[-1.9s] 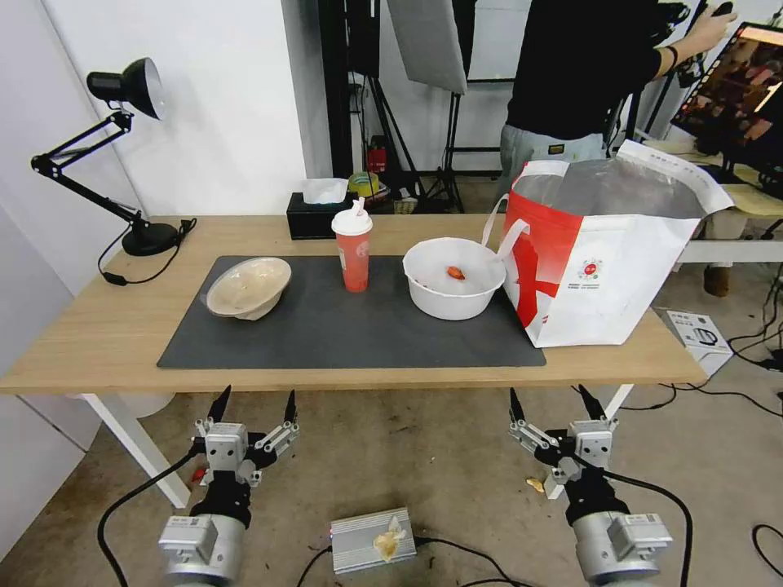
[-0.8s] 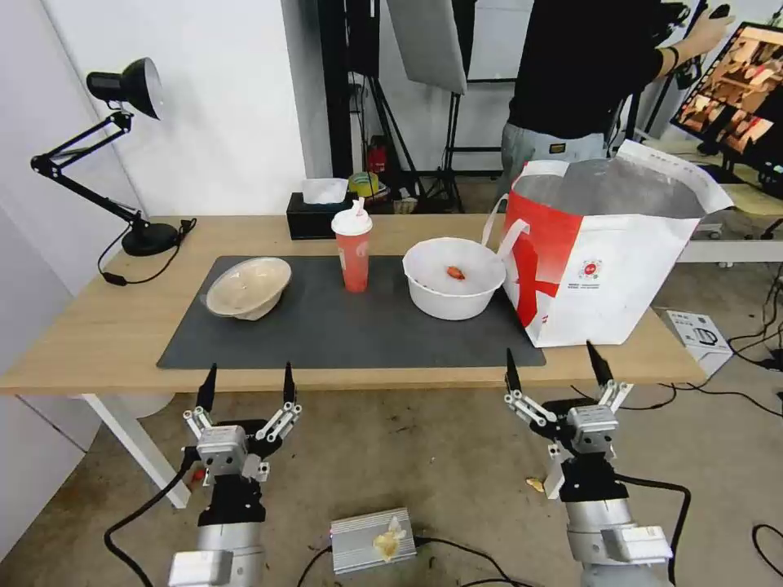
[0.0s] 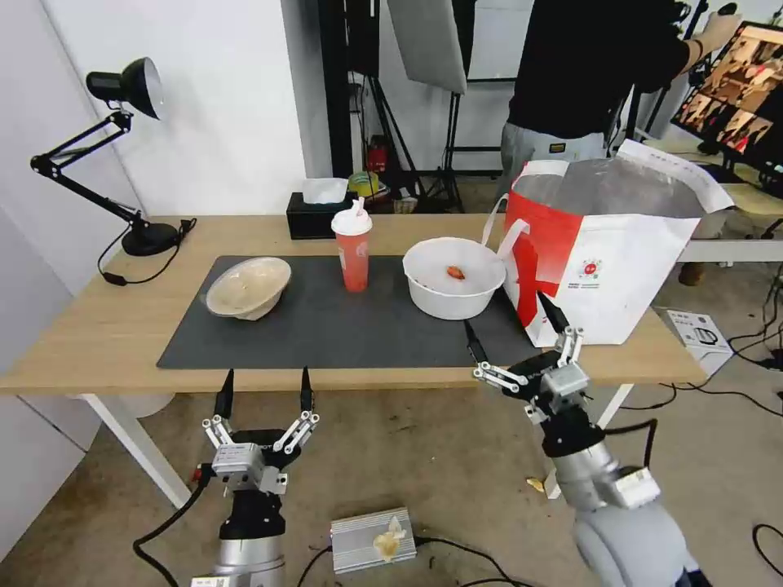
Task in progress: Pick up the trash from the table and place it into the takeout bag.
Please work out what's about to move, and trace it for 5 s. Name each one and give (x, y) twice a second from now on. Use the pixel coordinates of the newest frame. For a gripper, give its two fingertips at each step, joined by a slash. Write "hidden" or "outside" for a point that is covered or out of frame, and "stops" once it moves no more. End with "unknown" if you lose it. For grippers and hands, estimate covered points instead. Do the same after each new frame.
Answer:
robot's left gripper: (230, 376)/(307, 372) (223, 380)/(299, 374) (213, 381)/(290, 374) (211, 385)/(287, 377) (212, 387)/(288, 380) (217, 393)/(293, 386) (220, 395)/(294, 388) (225, 398)/(299, 392) stops
robot's right gripper: (537, 292)/(466, 321) (508, 267)/(451, 310) (476, 247)/(434, 294) (457, 239)/(427, 288) (453, 244)/(427, 288) (455, 249)/(431, 291) (454, 257)/(434, 298) (454, 265)/(438, 307) (460, 261)/(445, 303) stops

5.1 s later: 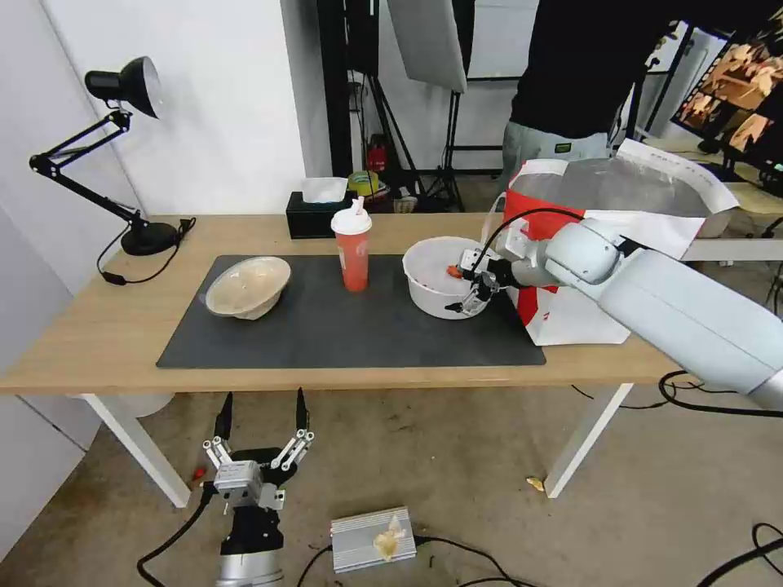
white plastic bowl: (454, 278) (451, 275) (454, 270) (456, 264) (428, 258) (411, 248) (409, 241) (415, 221) (432, 158) (461, 116) (518, 96)
robot's left gripper: (229, 399)/(301, 393) (232, 398)/(304, 392) (232, 398)/(303, 391) (231, 397)/(302, 390) (228, 397)/(300, 389) (219, 397)/(293, 388) (216, 398)/(291, 389) (219, 397)/(293, 388) (217, 396)/(291, 387) (212, 396)/(287, 386) (210, 395)/(286, 385)
robot's right gripper: (459, 266)/(447, 308) (455, 277)/(448, 303) (451, 287)/(450, 290) (449, 289)/(449, 289) (426, 281)/(426, 281) (411, 271)/(411, 272) (414, 269)/(414, 269) (422, 251)/(422, 251) (439, 192)/(439, 193) (466, 139)/(465, 139) (519, 128)/(518, 128)

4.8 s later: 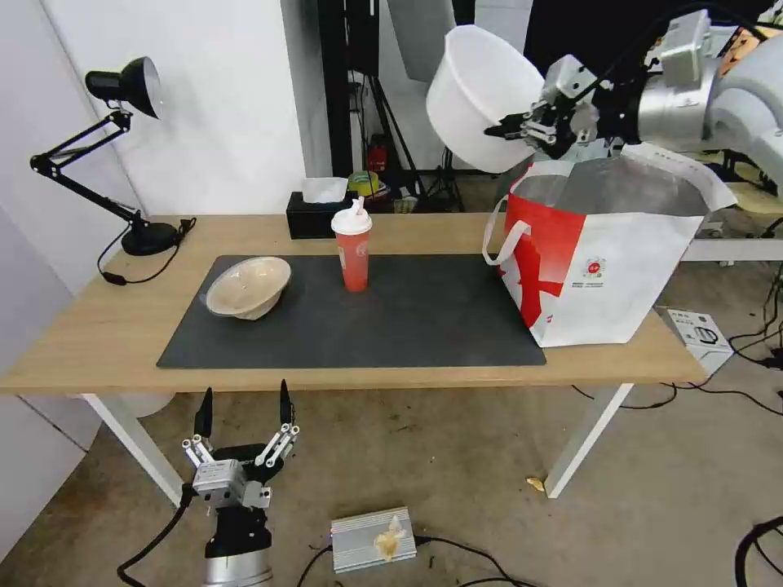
white plastic bowl: (486, 98) (566, 94) (573, 119) (579, 145) (585, 170) hidden hidden hidden hidden hidden hidden
robot's left gripper: (208, 394)/(285, 385) (209, 396)/(285, 386) (209, 396)/(286, 387) (212, 398)/(289, 390) (210, 399)/(286, 391) (209, 399)/(285, 390) (206, 401)/(284, 392) (207, 401)/(284, 392) (205, 402)/(283, 393) (197, 397)/(277, 386) (192, 395)/(273, 384)
robot's right gripper: (492, 130)/(492, 131) (565, 124)/(565, 124) (603, 158)/(603, 159) (605, 188)/(605, 188) (583, 199)/(583, 199) (571, 205)/(571, 205) (569, 198)/(559, 211) (588, 182)/(560, 217) (596, 142)/(555, 181) (596, 136)/(532, 166) (600, 197)/(522, 210)

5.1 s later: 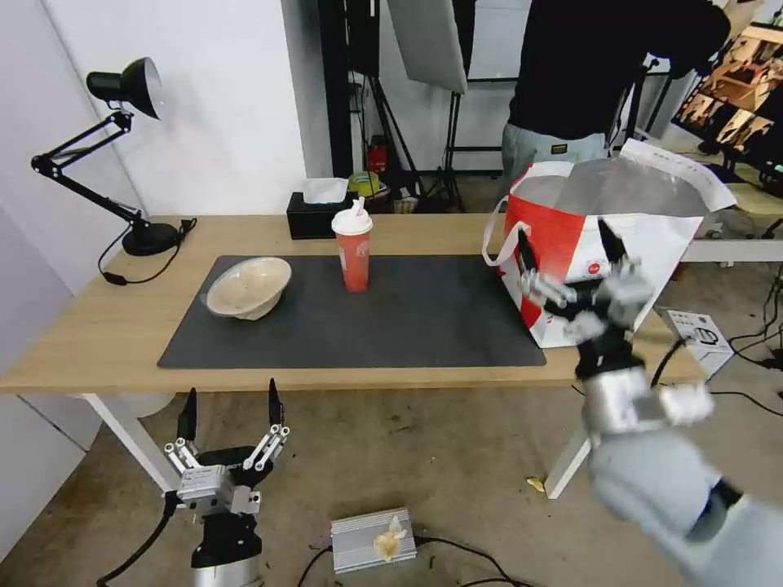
robot's right gripper: (600, 231)/(522, 241) (596, 301)/(518, 309) (566, 365)/(494, 376) (550, 386)/(480, 399) (548, 382)/(478, 395) (486, 362)/(424, 396) (450, 303)/(396, 346) (419, 272)/(368, 306) (398, 246)/(346, 271) (392, 245)/(341, 267) (401, 248)/(350, 266)

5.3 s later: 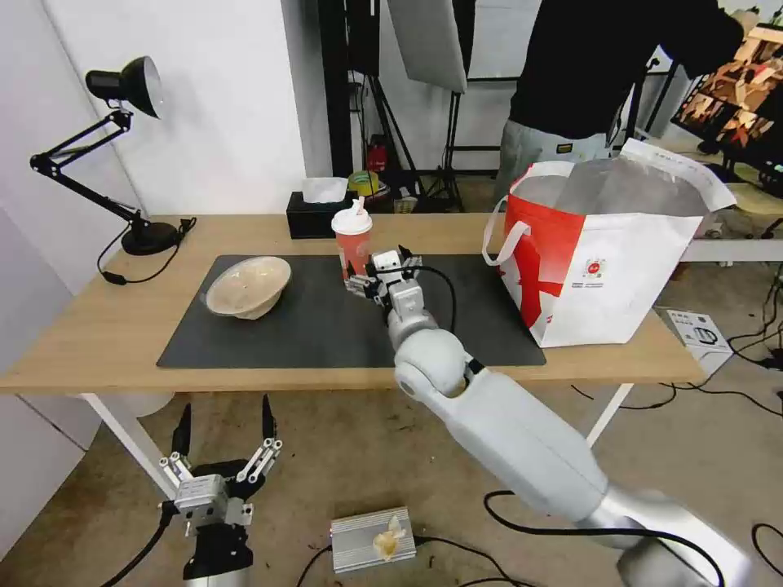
red cup with white lid: (352, 247) (352, 247) (352, 247) (352, 247) (352, 247) (352, 247) (352, 247) (352, 247) (351, 248) (350, 241) (355, 223)
robot's left gripper: (187, 412)/(266, 400) (184, 425)/(264, 414) (186, 426)/(265, 415) (189, 426)/(268, 415) (192, 426)/(270, 416) (198, 428)/(275, 419) (203, 429)/(279, 420) (203, 433)/(279, 425) (205, 432)/(281, 424) (207, 432)/(283, 424) (196, 427)/(274, 418)
robot's right gripper: (399, 246)/(350, 261) (380, 238)/(329, 247) (378, 234)/(328, 239) (379, 239)/(331, 242) (377, 235)/(330, 238) (379, 238)/(334, 240) (377, 238)/(332, 241) (379, 238)/(335, 241) (365, 241)/(333, 244) (352, 250)/(341, 251) (348, 223)/(346, 224)

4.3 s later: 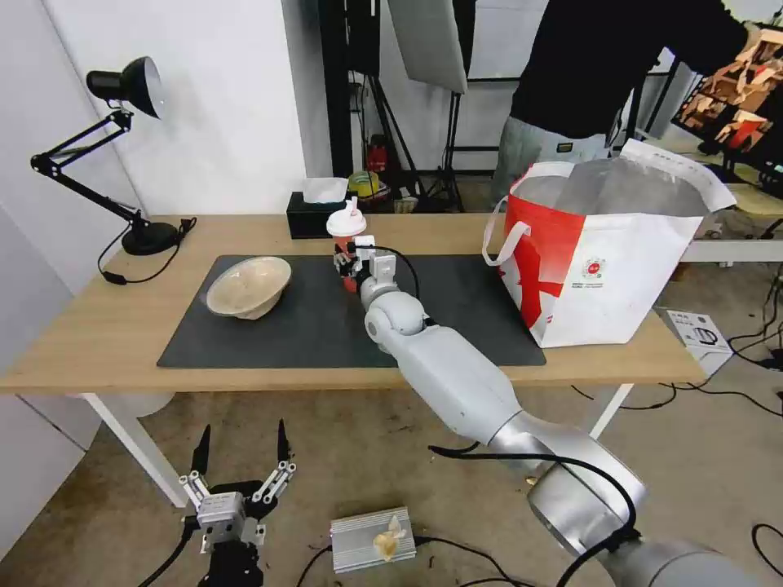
red cup with white lid: (349, 248) (353, 231) (357, 213) (376, 196) (398, 176) (426, 149) (486, 128) (542, 109) (590, 108) (602, 138) (618, 169)
robot's left gripper: (207, 432)/(282, 424) (205, 430)/(281, 422) (193, 424)/(272, 415) (195, 421)/(274, 412) (177, 405)/(258, 400) (175, 394)/(258, 400) (185, 391)/(265, 398) (192, 384)/(269, 395) (198, 382)/(274, 393) stops
robot's right gripper: (356, 247)/(337, 248) (345, 247)/(342, 247) (358, 210)/(357, 211) (372, 198)/(370, 198) (398, 177)/(396, 177) (428, 152)/(426, 152) (484, 131)/(483, 131) (547, 108)/(545, 108) (589, 112)/(587, 112) (600, 141)/(599, 141) (617, 177)/(616, 177)

